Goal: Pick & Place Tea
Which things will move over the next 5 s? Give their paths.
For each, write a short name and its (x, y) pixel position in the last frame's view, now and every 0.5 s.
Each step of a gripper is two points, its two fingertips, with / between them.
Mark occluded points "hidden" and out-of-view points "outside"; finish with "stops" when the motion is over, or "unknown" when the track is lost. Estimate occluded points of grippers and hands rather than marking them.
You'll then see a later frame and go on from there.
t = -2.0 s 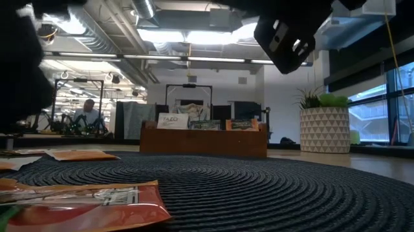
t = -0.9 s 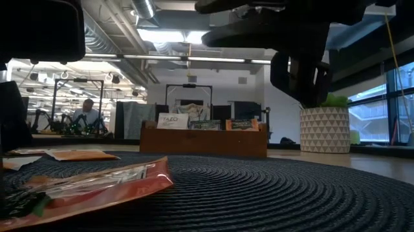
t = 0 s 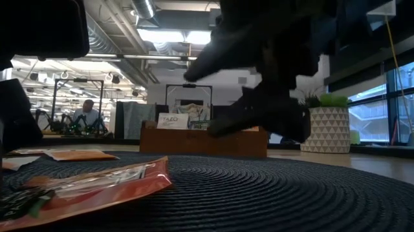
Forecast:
white and orange tea packet: (80, 155) (78, 155) (73, 155) (70, 155) stops
robot's right gripper: (193, 81)/(214, 133) (180, 112)/(201, 158) (126, 144)/(160, 185) (139, 160)/(141, 163) (174, 0)/(174, 3) outside outside outside outside outside outside

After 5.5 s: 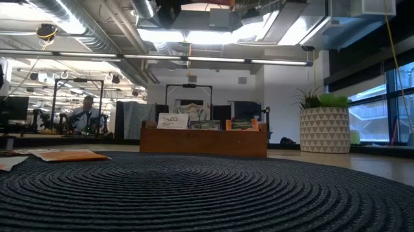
red-orange peach tea packet: hidden hidden hidden (234, 20) (242, 96) (243, 108) (243, 120) (243, 124) (243, 129) stops
robot's right gripper: outside outside outside (237, 19)/(237, 20) (246, 89)/(246, 89) (246, 99)/(246, 100) (246, 110)/(246, 110) (249, 96)/(250, 99) (362, 67)/(362, 76) outside outside

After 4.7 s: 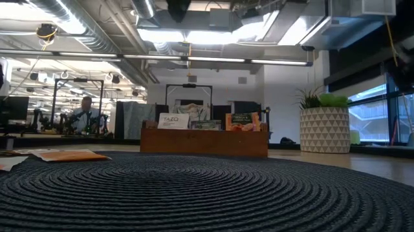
red-orange peach tea packet: hidden hidden hidden hidden (376, 168) (376, 166) (376, 164) (376, 161) (377, 152) (377, 151) (370, 120)
robot's left gripper: outside outside (319, 40)/(329, 30) (353, 111)/(365, 106) (344, 159)/(357, 157) (343, 171)/(356, 168) (342, 173)/(356, 171) (342, 174)/(355, 172) (342, 175)/(356, 173) (342, 175)/(356, 173) (330, 152)/(341, 150)
robot's right gripper: outside outside (350, 140)/(349, 145) (386, 107)/(385, 117) (379, 109)/(378, 119) (382, 151)/(391, 157) (383, 168)/(393, 176) (377, 166)/(389, 178) (360, 147)/(371, 162) (363, 147)/(372, 160) (366, 151)/(367, 153)

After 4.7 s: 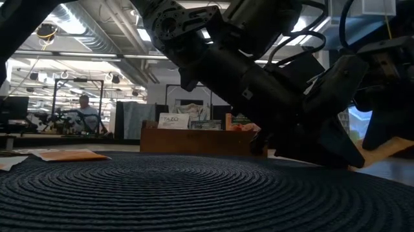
red-orange peach tea packet: (378, 151) (364, 100) hidden hidden hidden hidden hidden hidden hidden (224, 5) (230, 14)
white and orange tea packet: (70, 155) (58, 155) (54, 155) stops
robot's left gripper: (342, 175)/(356, 173) (308, 75)/(315, 69) outside outside outside outside outside outside outside outside (217, 11)/(217, 10)
robot's right gripper: (365, 150)/(369, 157) (363, 138)/(365, 142) outside outside outside outside outside outside outside outside outside

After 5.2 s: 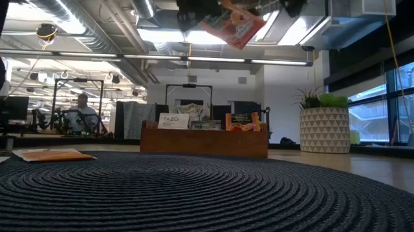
red-orange peach tea packet: (234, 21) (236, 20) (235, 23) (242, 46) (250, 69) (252, 88) (246, 101) (240, 114) (242, 128) stops
robot's left gripper: (219, 14)/(219, 14) (220, 13)/(220, 13) (220, 14)/(220, 14) (210, 12)/(210, 11) outside outside outside outside outside outside outside
robot's right gripper: outside (227, 1)/(230, 17) (224, 3)/(224, 4) (231, 3)/(231, 3) (256, 34)/(256, 34) (245, 75)/(245, 76) (238, 92)/(238, 92) (237, 95)/(238, 95) (238, 76)/(242, 80) (235, 74)/(235, 82) (230, 77)/(233, 81)

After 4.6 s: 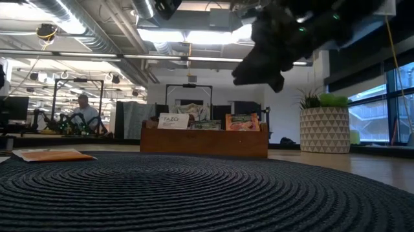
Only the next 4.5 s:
white and orange tea packet: (54, 155) (54, 155) (54, 155) (54, 155) (54, 155) (54, 155) (58, 154) (64, 149) stops
robot's left gripper: outside outside (88, 33)/(87, 32) (65, 78)/(65, 77) (79, 98)/(79, 97) (55, 99)/(55, 98) (54, 98)/(54, 98) (69, 100)/(69, 99) (61, 124)/(63, 122) (64, 127)/(75, 118)
robot's right gripper: (232, 77)/(234, 84) (228, 73)/(231, 78) (221, 61)/(224, 67) (221, 60)/(224, 66) (186, 41)/(188, 50) (116, 86)/(124, 93) (87, 144)/(98, 148) (97, 159)/(106, 156) (99, 161)/(108, 158) (100, 161)/(109, 159)

